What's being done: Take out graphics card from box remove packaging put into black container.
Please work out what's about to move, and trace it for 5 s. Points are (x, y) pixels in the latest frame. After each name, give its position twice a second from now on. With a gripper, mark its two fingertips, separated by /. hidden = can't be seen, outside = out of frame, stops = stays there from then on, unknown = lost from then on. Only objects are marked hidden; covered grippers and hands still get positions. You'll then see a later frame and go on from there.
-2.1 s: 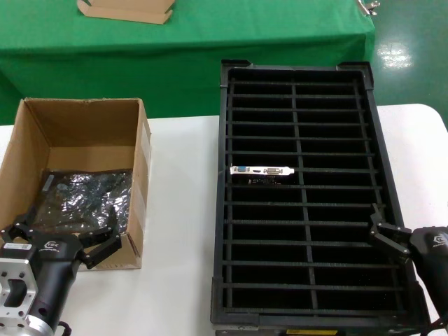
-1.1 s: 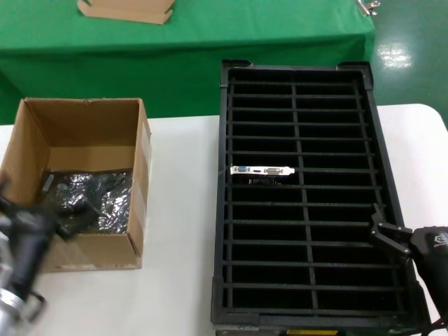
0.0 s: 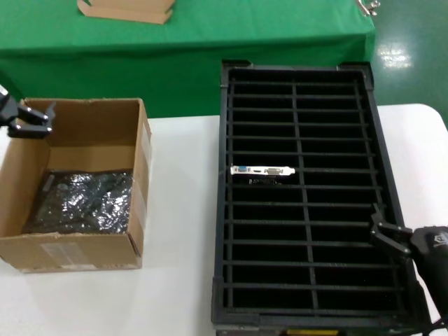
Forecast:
shiny anti-static bag: (81, 203) (81, 203) (81, 203) (81, 203) (81, 203) (82, 201) (84, 199) (86, 192) (87, 183) (86, 174) (86, 162)
graphics card with silver bracket: (87, 203) (87, 203) (87, 203) (87, 203) (87, 203) (88, 201) (89, 199) (91, 193) (91, 184) (90, 175) (88, 163)
left gripper: (0, 87)/(55, 102) (17, 128)/(50, 168) (35, 160)/(48, 221) (51, 165)/(59, 225) (67, 169)/(71, 229) (71, 173)/(75, 225) (74, 186)/(77, 214) (75, 192)/(77, 202) (74, 185)/(76, 191) (69, 175)/(70, 181) (61, 162)/(63, 167)

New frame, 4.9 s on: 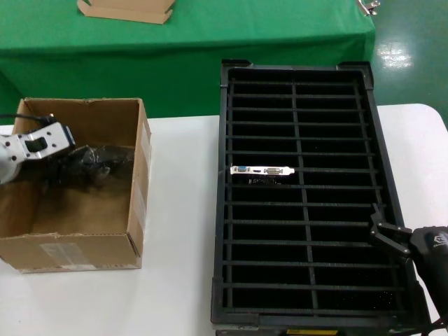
shiny anti-static bag: (86, 167) (83, 141) (76, 118) (62, 102) (59, 100) (73, 108) (87, 117) (85, 118) (75, 123) (70, 119) (62, 104)
graphics card with silver bracket: (88, 168) (85, 143) (78, 121) (64, 106) (61, 103) (74, 112) (88, 120) (85, 121) (76, 125) (72, 122) (64, 108)
left gripper: (63, 167)/(65, 172) (54, 142)/(56, 147) (41, 117)/(43, 123) (27, 99)/(29, 104) (26, 96)/(28, 102) (44, 105)/(46, 110) (62, 113)/(64, 118) (55, 114)/(58, 119) (44, 118)/(47, 123) (40, 114)/(42, 119) (32, 99)/(35, 104)
right gripper: (374, 204)/(447, 203) (374, 204)/(447, 203) (374, 204)/(447, 203) (374, 204)/(447, 203) (333, 191)/(405, 180) (228, 159)/(298, 123) (124, 126)/(190, 66) (95, 131)/(151, 70) (104, 106)/(145, 61) (102, 91)/(123, 71) (104, 99)/(113, 94)

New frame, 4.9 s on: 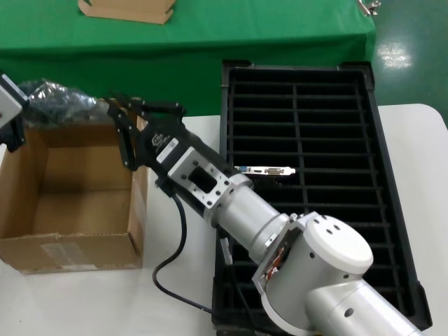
shiny anti-static bag: (63, 105) (60, 102) (58, 98) (56, 95) (62, 97) (72, 106) (82, 107) (84, 106) (90, 106) (95, 107) (99, 106)
graphics card with silver bracket: (64, 108) (62, 105) (59, 102) (57, 99) (63, 102) (74, 110) (83, 111) (87, 111) (93, 112) (99, 113) (103, 113)
left gripper: (33, 100)/(36, 105) (29, 96)/(32, 101) (25, 93)/(28, 97) (22, 90)/(25, 94) (28, 92)/(31, 97) (41, 99)/(44, 104) (54, 99)/(57, 104) (63, 94)/(66, 98) (72, 92)/(75, 97) (81, 91)/(84, 96) (90, 90)/(92, 95)
right gripper: (104, 98)/(113, 93) (107, 103)/(114, 98) (111, 107)/(116, 104) (113, 110)/(117, 107) (113, 110)/(116, 107) (111, 113)/(115, 110) (111, 113)/(115, 110) (108, 117)/(113, 111) (107, 124)/(117, 110) (106, 130)/(120, 109) (106, 134)/(122, 109)

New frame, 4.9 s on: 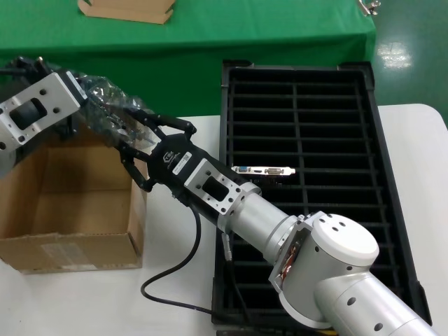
open cardboard box: (77, 185) (77, 185) (77, 185) (77, 185) (77, 185) (77, 185) (77, 185) (77, 185) (80, 184) (86, 183) (88, 183)
shiny anti-static bag: (99, 107) (98, 100) (81, 93) (60, 88) (39, 82) hidden hidden (3, 116) (9, 115) (15, 114) (13, 121)
graphics card with silver bracket: (104, 114) (102, 110) (107, 91) (114, 69) (120, 47) (134, 47) (159, 60) (211, 117) (246, 158) (242, 153) (257, 153)
left gripper: (88, 90)/(91, 95) (95, 87)/(98, 92) (72, 88)/(75, 92) (41, 89)/(44, 93) (10, 90)/(13, 94) outside outside outside (0, 133)/(0, 138) (0, 134)/(1, 139) outside
right gripper: (105, 136)/(122, 108) (110, 126)/(118, 113) (120, 110)/(126, 101) (133, 92)/(138, 83) (145, 74)/(150, 66) (158, 70)/(164, 62) (182, 75)/(186, 66) (239, 124)/(241, 115) (279, 157)/(280, 149) (272, 148)/(274, 139) (283, 146)/(285, 137)

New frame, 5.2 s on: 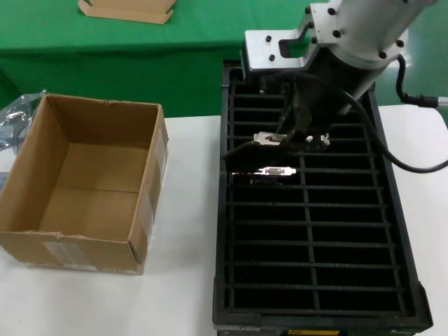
shiny anti-static bag: (13, 125) (12, 132) (11, 138) (10, 142) (9, 146) (9, 148) (9, 148) (19, 140) (23, 141) (21, 145) (19, 148)
graphics card with silver bracket: (264, 153) (278, 178) (294, 194) (303, 196) (303, 196) (288, 200) (261, 213) (258, 214) stops
right gripper: (288, 145)/(290, 136) (304, 170)/(305, 162) (318, 186)/(320, 178) (325, 187)/(327, 179) (324, 186)/(326, 177) (321, 190)/(322, 169) (321, 198)/(320, 159) (325, 213)/(321, 153) (287, 230)/(285, 177) (261, 215)/(261, 188) (275, 208)/(273, 196)

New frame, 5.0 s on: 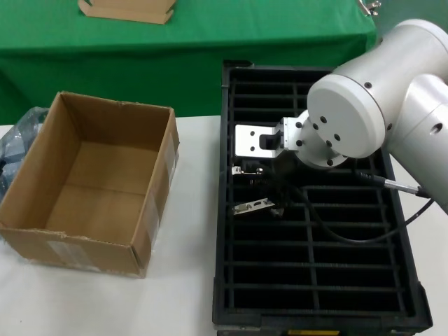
graphics card with silver bracket: (258, 215) (262, 220) (269, 220) (277, 220) (280, 220) (285, 218) (286, 217) (283, 219) stops
left gripper: (2, 162)/(5, 167) (0, 164)/(3, 169) (1, 164)/(3, 169) (1, 164)/(4, 169) (3, 165)/(6, 169) (3, 166)/(5, 170) (1, 167)/(4, 172) (0, 168)/(3, 173) (2, 167)/(5, 172) (6, 168)/(8, 173) (13, 160)/(15, 165)
right gripper: (274, 207)/(272, 195) (288, 213)/(286, 204) (296, 214)/(294, 205) (304, 215)/(303, 206) (309, 215)/(308, 207) (315, 212)/(314, 204) (316, 212)/(315, 203) (313, 212)/(311, 197) (301, 170)/(301, 139) (274, 90)/(283, 46) (258, 72)/(283, 20)

